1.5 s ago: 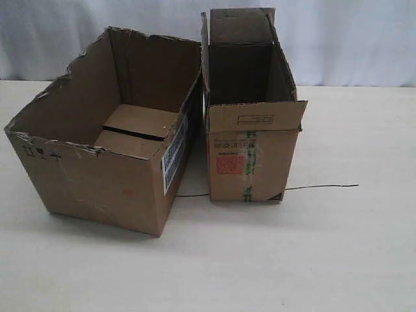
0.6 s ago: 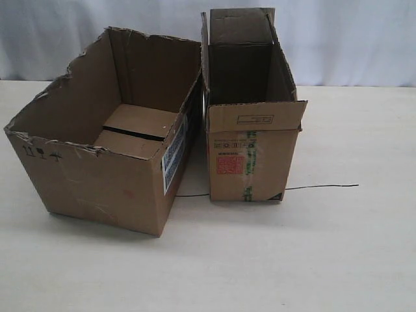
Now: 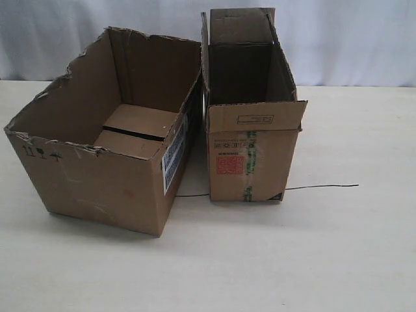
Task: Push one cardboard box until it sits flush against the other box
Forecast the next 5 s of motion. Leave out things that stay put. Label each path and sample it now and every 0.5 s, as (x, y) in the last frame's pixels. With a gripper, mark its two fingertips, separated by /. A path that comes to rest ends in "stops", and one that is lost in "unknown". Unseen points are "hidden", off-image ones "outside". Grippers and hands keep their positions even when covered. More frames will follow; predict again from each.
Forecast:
wide torn cardboard box: (115, 132) (115, 132) (115, 132) (115, 132) (115, 132) (115, 132) (115, 132) (117, 130) (124, 119) (128, 112) (128, 112)
robot's left gripper: outside outside outside (45, 193)/(45, 193) (85, 200)/(85, 200) (73, 184)/(73, 184) (74, 158)/(74, 158) (91, 179)/(91, 179) (117, 161)/(117, 161) (117, 145)/(117, 145) (74, 153)/(74, 153)

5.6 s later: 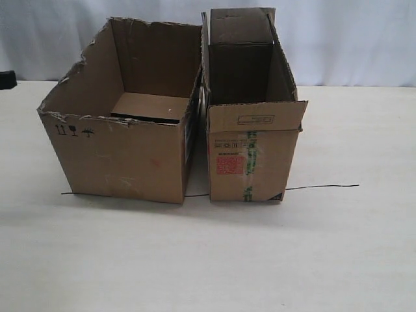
wide torn cardboard box: (128, 112) (128, 112) (128, 112) (128, 112) (135, 113) (145, 113) (149, 113) stops
narrow cardboard box with green tape: (250, 107) (250, 107) (250, 107) (250, 107) (254, 107) (260, 107) stops
robot's left gripper: outside (1, 99)/(1, 99) (27, 118)/(27, 118) (72, 136)/(72, 136) (96, 124)/(96, 124) (96, 118)/(96, 118) (43, 106)/(43, 106) (33, 84)/(33, 84) (2, 69)/(2, 69) outside outside

